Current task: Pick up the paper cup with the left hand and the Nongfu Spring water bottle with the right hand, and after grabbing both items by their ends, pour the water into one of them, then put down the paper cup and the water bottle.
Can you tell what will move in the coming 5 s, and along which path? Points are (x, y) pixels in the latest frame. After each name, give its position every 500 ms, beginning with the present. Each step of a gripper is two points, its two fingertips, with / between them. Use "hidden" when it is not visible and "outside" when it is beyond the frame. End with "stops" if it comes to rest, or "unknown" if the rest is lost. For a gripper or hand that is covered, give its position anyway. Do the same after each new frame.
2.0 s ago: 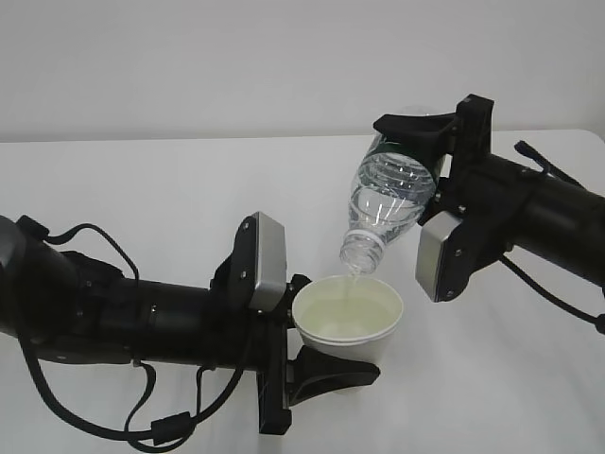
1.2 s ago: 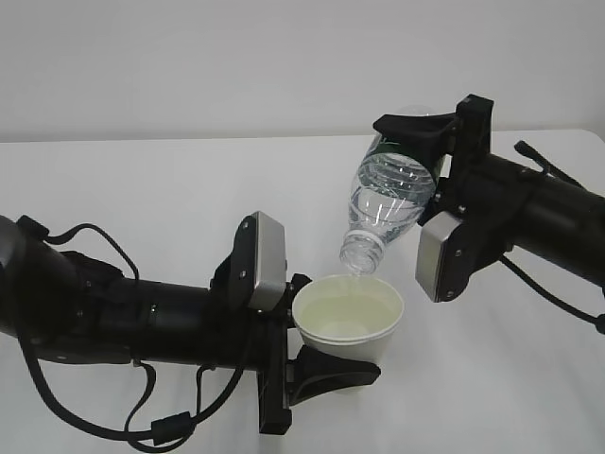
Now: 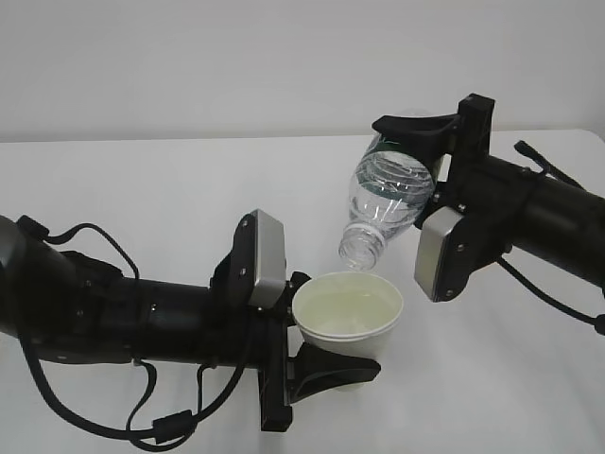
clear water bottle with green label: (392, 185) (398, 174) (403, 163) (409, 152) (414, 140) (422, 126) (435, 113) (447, 102) (459, 95) (482, 86) (494, 89)
robot's right gripper: (376, 169)/(379, 128) (373, 169)/(381, 126) (373, 167)/(386, 122) (377, 161)/(396, 116) (380, 156)/(403, 113) (383, 150)/(411, 110) (391, 141)/(423, 105) (403, 131)/(434, 103) (413, 129)/(444, 105) (435, 122)/(468, 105) (450, 125)/(485, 114)

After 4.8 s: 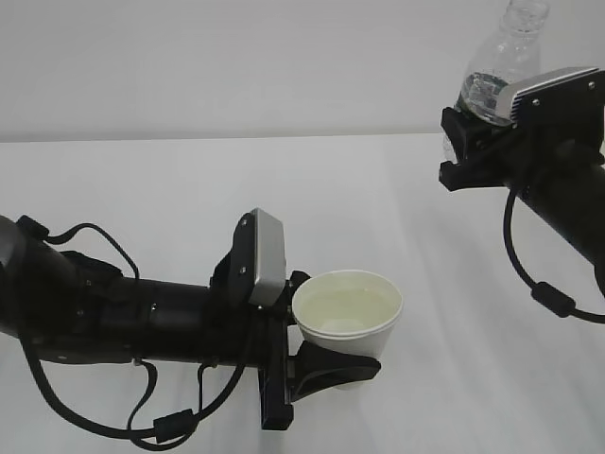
clear water bottle with green label: (493, 83) (494, 101) (490, 134) (487, 167) (483, 185) (473, 193) (467, 200) (462, 203) stops
robot's right gripper: (447, 121)/(481, 109) (450, 140)/(484, 129) (443, 179)/(475, 171) (448, 198)/(479, 191) (450, 210)/(481, 204) (441, 218)/(470, 211) (436, 224)/(463, 217) (431, 227)/(458, 221) (422, 231)/(463, 221) (422, 232)/(464, 221) (426, 228)/(469, 219)

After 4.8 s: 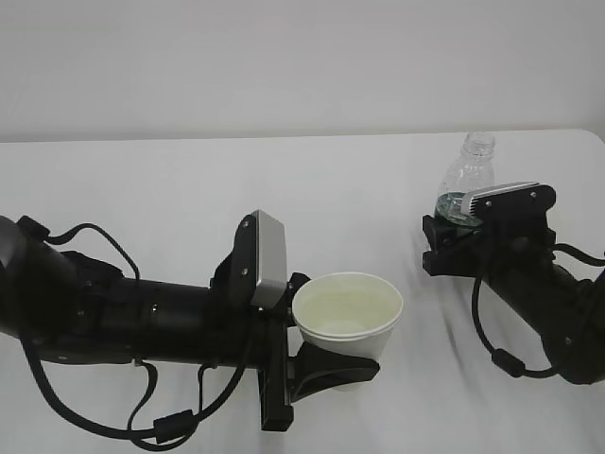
white paper cup: (347, 327) (347, 327) (347, 327) (347, 327) (345, 311) (327, 277) (279, 237) (230, 209) (189, 189) (149, 175) (112, 177)
robot's left gripper: (364, 323)/(373, 365) (364, 323)/(373, 365) (364, 323)/(373, 365) (364, 323)/(373, 365) (361, 309)/(373, 348) (344, 275)/(361, 307) (293, 233)/(311, 256) (242, 206)/(262, 224) (204, 190)/(225, 205) (160, 178)/(184, 190) (113, 174)/(140, 181)
robot's right gripper: (426, 227)/(470, 217) (424, 229)/(468, 218) (434, 230)/(479, 219) (448, 235)/(496, 223) (455, 242)/(504, 230) (459, 248)/(509, 236) stops

